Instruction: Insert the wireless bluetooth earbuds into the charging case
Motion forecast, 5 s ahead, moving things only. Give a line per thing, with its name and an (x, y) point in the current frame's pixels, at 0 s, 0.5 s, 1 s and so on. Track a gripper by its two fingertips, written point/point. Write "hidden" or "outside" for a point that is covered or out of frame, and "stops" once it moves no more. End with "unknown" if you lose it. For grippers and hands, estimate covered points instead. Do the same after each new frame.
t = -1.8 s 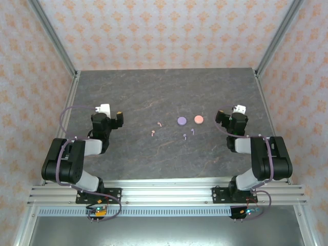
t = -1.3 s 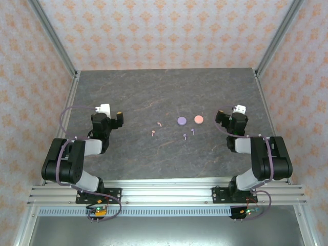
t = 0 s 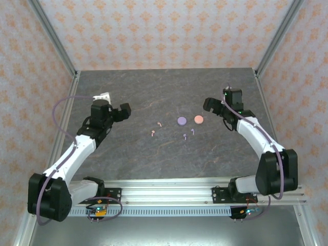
robot's left gripper: (108, 110)/(126, 106) (145, 117)/(157, 116) (162, 126)/(168, 126) (176, 127)/(180, 126) (179, 127)/(181, 126) (174, 125)/(176, 124) (169, 122)/(171, 122) (171, 121)/(172, 120) stops
robot's right gripper: (208, 104)/(224, 109) (186, 109)/(199, 112) (183, 115)/(191, 116) (186, 115)/(189, 115) (187, 118)/(189, 118) (186, 119)/(188, 120) (184, 121)/(186, 121) (186, 118)/(188, 118) (185, 117)/(187, 117) (184, 120)/(186, 120) (184, 120)/(186, 120)

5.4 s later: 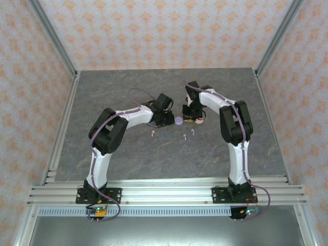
purple charging case: (178, 121) (178, 121) (178, 121) (178, 121) (178, 121) (176, 119) (174, 116) (173, 113) (171, 105) (170, 98) (170, 93)
robot's left gripper: (170, 122)/(172, 122) (166, 118)/(174, 116) (170, 121)/(176, 118) (171, 124)/(177, 121) (173, 123)/(179, 120) (176, 122)/(181, 119) (178, 121)/(180, 119) (171, 109)/(173, 108) (172, 96)/(174, 95) (169, 91)/(170, 90) (170, 91)/(171, 91)
robot's right gripper: (186, 120)/(187, 121) (186, 115)/(190, 116) (182, 118)/(185, 119) (182, 119)/(184, 120) (182, 119)/(184, 120) (182, 119)/(184, 120) (182, 119)/(185, 121) (185, 104)/(189, 106) (176, 98)/(180, 100) (175, 97)/(178, 98) (175, 95)/(176, 95)

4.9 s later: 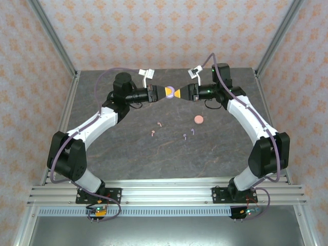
robot's left gripper: (170, 91)/(171, 91) (171, 92)/(172, 92) (171, 92)/(172, 92) (170, 92)/(172, 92) (170, 93)/(172, 93) (170, 95)/(171, 95) (172, 98)/(173, 99) (171, 98)/(173, 99) (169, 94)/(171, 95) (169, 94)/(171, 95) (171, 95)/(173, 95)

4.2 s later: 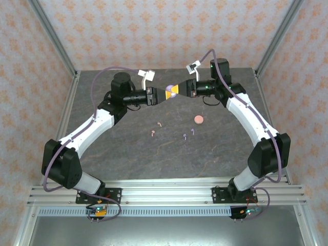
purple charging case: (171, 92) (171, 92) (171, 93) (171, 95) (171, 99) (173, 102) (173, 103) (170, 107) (167, 109) stops
robot's left gripper: (169, 94)/(171, 94) (170, 94)/(172, 95) (172, 96)/(173, 96) (171, 99)/(172, 101) (172, 102)/(173, 104) (172, 104)/(174, 106) (173, 105)/(174, 107) (170, 110)/(171, 112) (167, 112)/(168, 113) stops
robot's right gripper: (173, 91)/(174, 91) (173, 91)/(173, 91) (172, 93)/(174, 93) (175, 95)/(179, 95) (172, 100)/(178, 98) (174, 98)/(180, 97) (175, 96)/(183, 95) (190, 97)/(199, 98) (195, 126)/(201, 127) (193, 129)/(198, 131) (192, 128)/(197, 129)

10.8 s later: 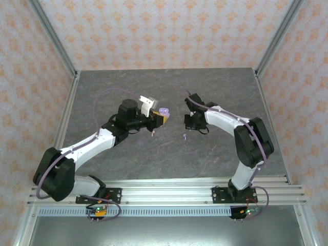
purple charging case: (164, 113) (166, 118) (172, 118) (176, 119) stops
robot's left gripper: (164, 116)/(166, 117) (166, 121)/(168, 121) (172, 122)/(173, 122) (177, 122)/(178, 122) stops
robot's right gripper: (189, 127)/(191, 127) (184, 118)/(187, 118) (180, 112)/(183, 112) (179, 112)/(182, 112) (179, 112)/(182, 112) (178, 113)/(181, 113) (177, 114)/(181, 114) (177, 113)/(184, 113) (178, 112)/(185, 112) (180, 114)/(185, 114) (180, 115)/(185, 115)

